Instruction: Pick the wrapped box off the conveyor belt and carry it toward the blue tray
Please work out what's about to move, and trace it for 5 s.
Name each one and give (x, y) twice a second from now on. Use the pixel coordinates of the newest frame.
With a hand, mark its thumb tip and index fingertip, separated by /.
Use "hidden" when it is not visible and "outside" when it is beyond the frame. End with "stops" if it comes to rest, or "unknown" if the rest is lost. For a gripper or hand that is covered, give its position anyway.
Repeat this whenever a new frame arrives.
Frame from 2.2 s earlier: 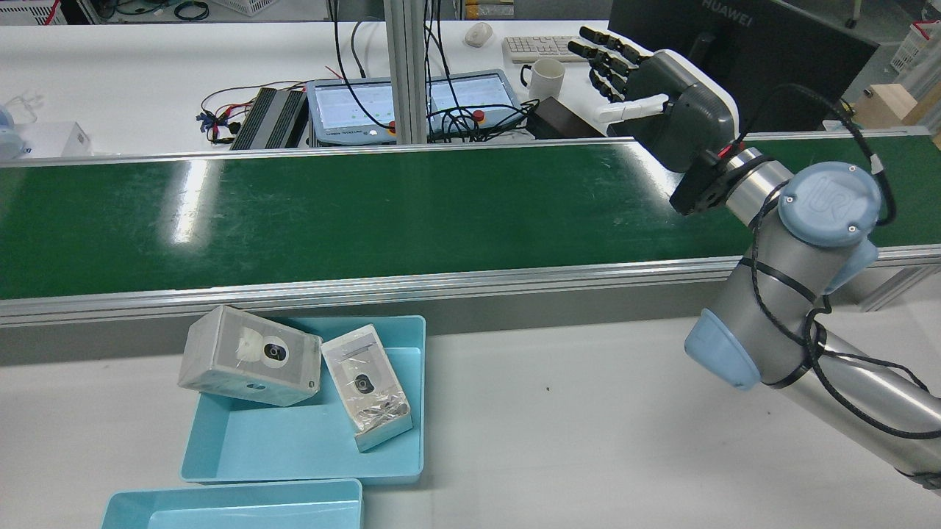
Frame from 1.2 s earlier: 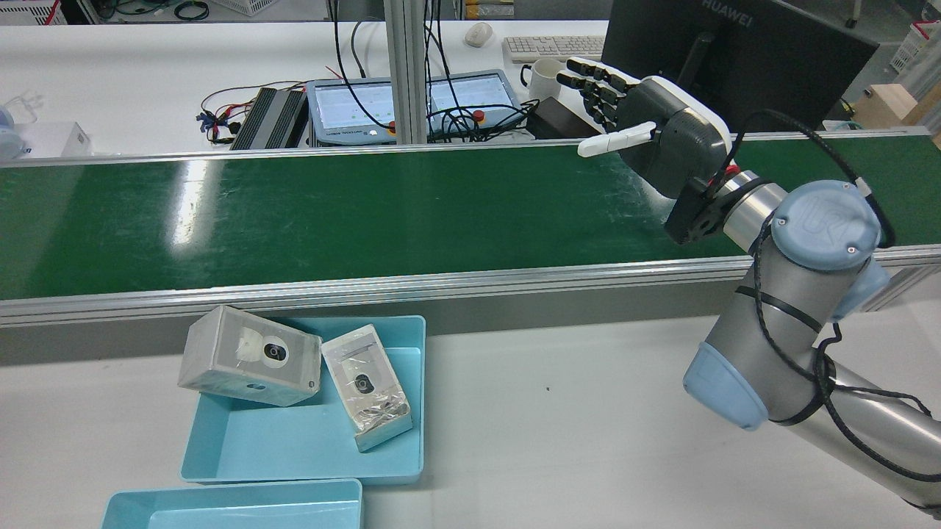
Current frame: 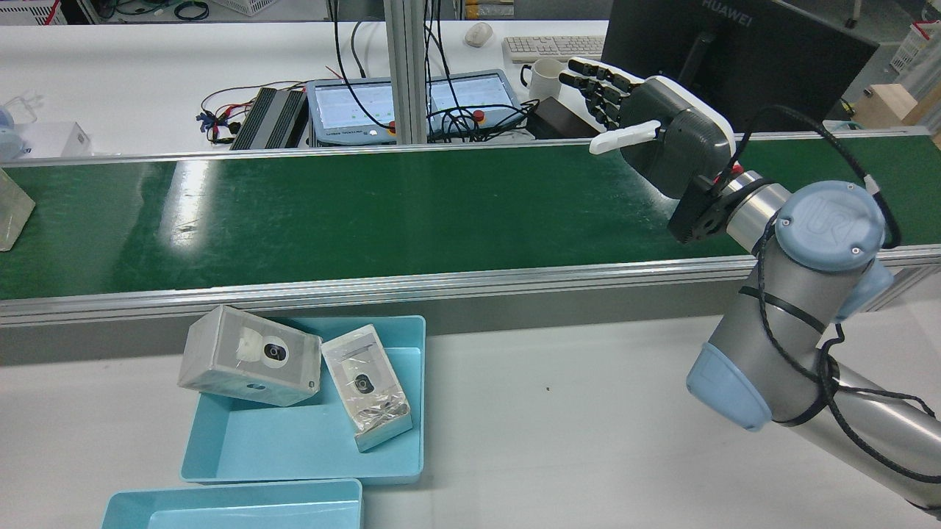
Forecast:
plastic-wrapped white box: (0, 184) (0, 182) (17, 181) (42, 180) (67, 179) (93, 178) (124, 176) (154, 175) (183, 174) (212, 172) (241, 171)
five-fingered robot hand: (590, 145)/(568, 63) (590, 145)/(569, 62) (588, 143)/(568, 65) (596, 139)/(568, 62) (604, 136)/(569, 59) (617, 119)/(578, 55) (615, 129)/(603, 48) (587, 136)/(584, 59) (549, 144)/(556, 67) (514, 157)/(528, 77) (495, 172)/(510, 89)

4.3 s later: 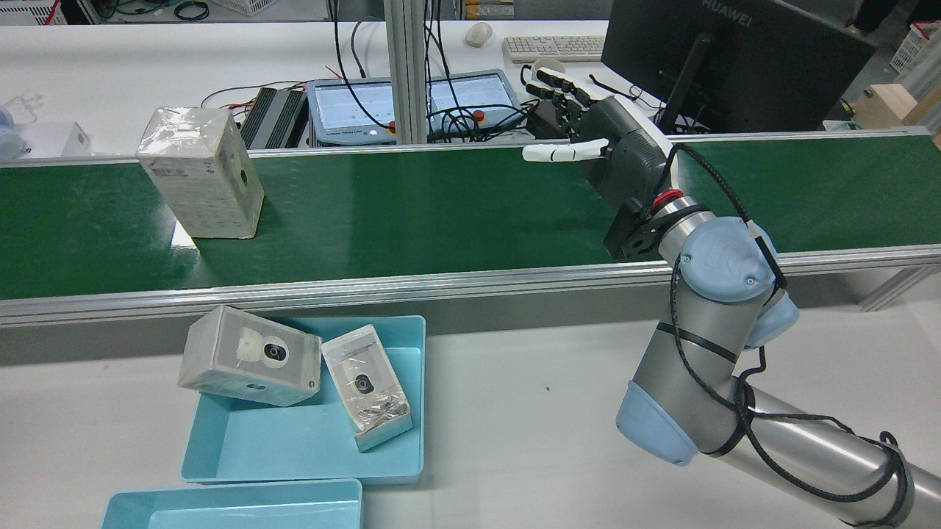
plastic-wrapped white box: (203, 172) (231, 172) (261, 170) (290, 169) (317, 168) (347, 166) (375, 166) (402, 165) (427, 165) (424, 174) (411, 187)
five-fingered robot hand: (522, 153)/(535, 73) (499, 166)/(515, 84) (487, 185)/(500, 101) (491, 188)/(497, 105) (484, 181)/(495, 105) (467, 176)/(481, 97) (458, 177)/(472, 95) (441, 177)/(456, 98) (420, 189)/(442, 109) (405, 205)/(427, 125) (391, 219)/(411, 142)

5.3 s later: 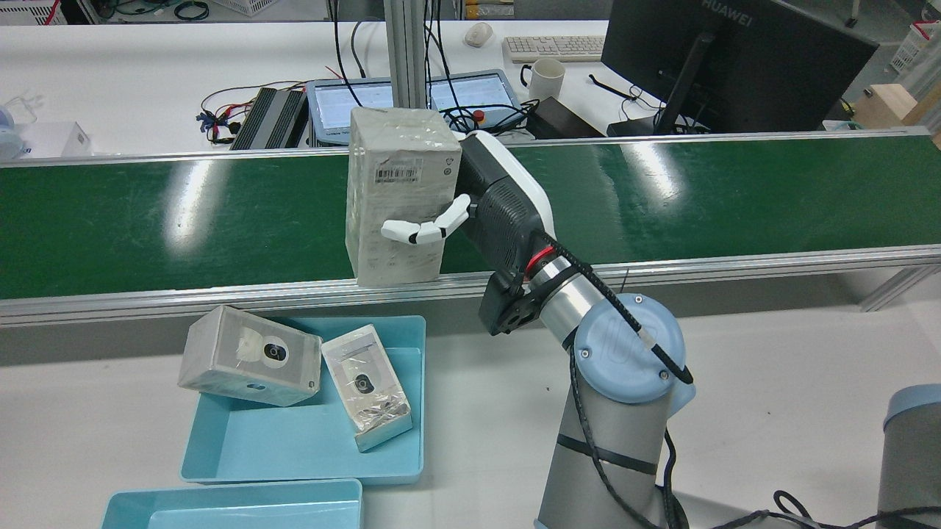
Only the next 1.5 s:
plastic-wrapped white box: (401, 195) (375, 288) (349, 382) (332, 439)
five-fingered robot hand: (382, 229)/(400, 153) (357, 286)/(369, 180) (332, 342)/(337, 207) (316, 378)/(318, 223)

